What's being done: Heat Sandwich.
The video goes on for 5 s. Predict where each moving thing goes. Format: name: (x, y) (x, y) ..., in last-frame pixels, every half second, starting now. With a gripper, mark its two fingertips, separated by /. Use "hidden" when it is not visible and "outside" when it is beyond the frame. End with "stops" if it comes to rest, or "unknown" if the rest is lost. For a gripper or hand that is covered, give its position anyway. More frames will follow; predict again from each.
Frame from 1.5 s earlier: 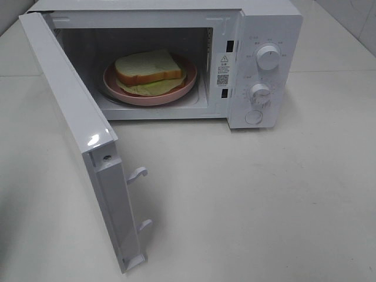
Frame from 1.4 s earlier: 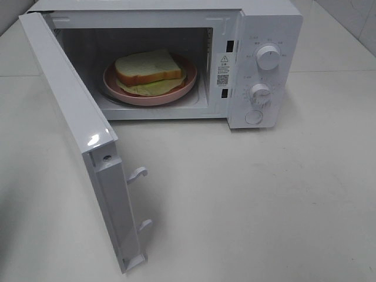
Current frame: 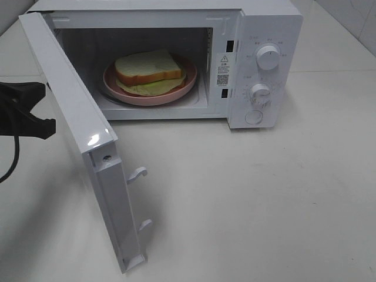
white microwave door: (82, 132) (104, 119) (125, 105) (136, 88) (139, 77) (139, 76) (139, 74) stops
left gripper: (42, 87)/(45, 92) (52, 79)/(54, 84) (67, 73)/(70, 78) (103, 73)/(106, 78) (127, 66)/(131, 71) (144, 60)/(148, 65) (169, 64)/(173, 68) (192, 61)/(196, 65) (209, 59)/(213, 63) (210, 59)/(213, 63) (185, 57)/(189, 61)

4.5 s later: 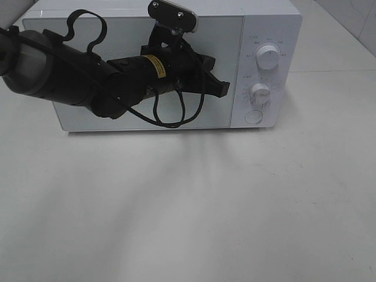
left gripper: (210, 59)/(213, 63) (185, 57)/(189, 61) (160, 54)/(166, 58) (89, 46)/(140, 71) (18, 63)/(76, 97) outside outside outside outside outside outside

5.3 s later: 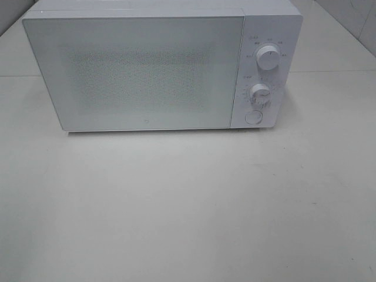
right gripper: outside outside outside outside outside outside outside (334, 74)/(365, 76) (301, 91)/(341, 96) (275, 121)/(322, 126) (270, 129)/(317, 132)

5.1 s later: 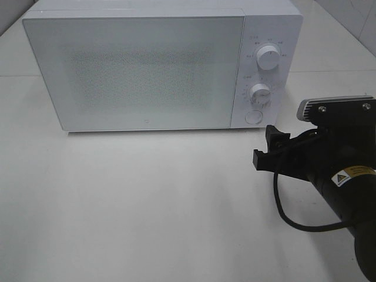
right gripper: (270, 129)/(317, 132) (259, 106)/(298, 108) (245, 93)/(281, 94) (240, 92)/(276, 93) (241, 90)/(277, 90) (239, 92)/(274, 93) (249, 90)/(271, 91) (251, 89)/(270, 92) (252, 88)/(269, 95) (254, 86)/(267, 98) (259, 84)/(262, 101)

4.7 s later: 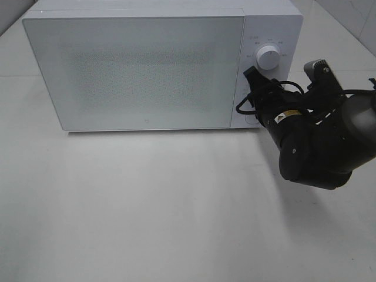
right gripper: (255, 85)/(266, 99) (260, 84)/(261, 102) (264, 85)/(259, 102) (264, 85)/(258, 102) (270, 79)/(262, 107) (273, 73)/(264, 110) (273, 80)/(268, 120) (268, 96)/(277, 137) (256, 121)/(277, 135) (261, 151)/(285, 128) (290, 179)/(322, 151)

